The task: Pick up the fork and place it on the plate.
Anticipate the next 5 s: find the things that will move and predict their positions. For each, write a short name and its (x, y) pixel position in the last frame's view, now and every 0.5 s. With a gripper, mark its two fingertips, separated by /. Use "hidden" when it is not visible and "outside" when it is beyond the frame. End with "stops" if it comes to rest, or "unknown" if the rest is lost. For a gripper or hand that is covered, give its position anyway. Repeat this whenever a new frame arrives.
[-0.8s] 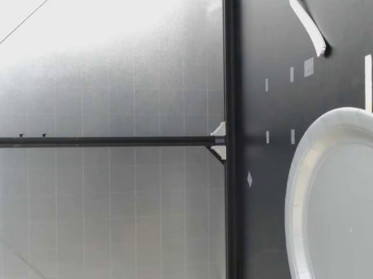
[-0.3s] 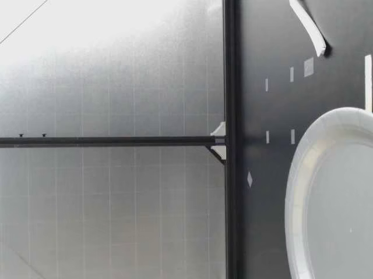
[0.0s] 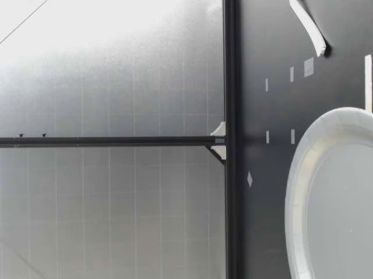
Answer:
white plastic fork: (304, 16) (304, 16) (304, 16) (304, 16) (304, 16) (278, 33) (205, 78) (110, 133) (78, 175) (75, 178) (86, 183)
right gripper: outside (252, 1)/(256, 0) (269, 7)/(281, 0) (281, 15)/(297, 2) (287, 12)/(299, 2) (272, 22)/(280, 15) (211, 65)/(220, 57) (109, 132)/(119, 128) (74, 174)/(89, 173) (71, 177)/(87, 177) (83, 182)/(98, 181)
left gripper: outside outside outside outside outside outside outside outside (22, 227)/(84, 219) (33, 204)/(97, 198) (43, 202)/(79, 198)

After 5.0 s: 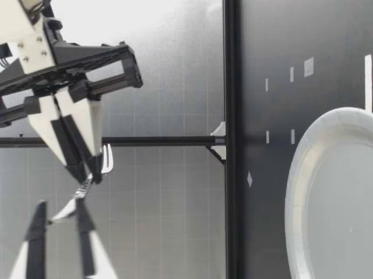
white plastic fork: (86, 183) (134, 213) (183, 242) (235, 267) (293, 278) (334, 278) (340, 278) (361, 278) (367, 278) stops
right gripper: (83, 182)/(98, 181) (62, 169)/(72, 170) (40, 156)/(47, 159) (40, 135)/(58, 137) (72, 108)/(104, 109) (95, 99)/(123, 102) (105, 98)/(133, 101) (105, 98)/(133, 101) (110, 99)/(138, 102) (110, 99)/(138, 102) (108, 99)/(129, 101)

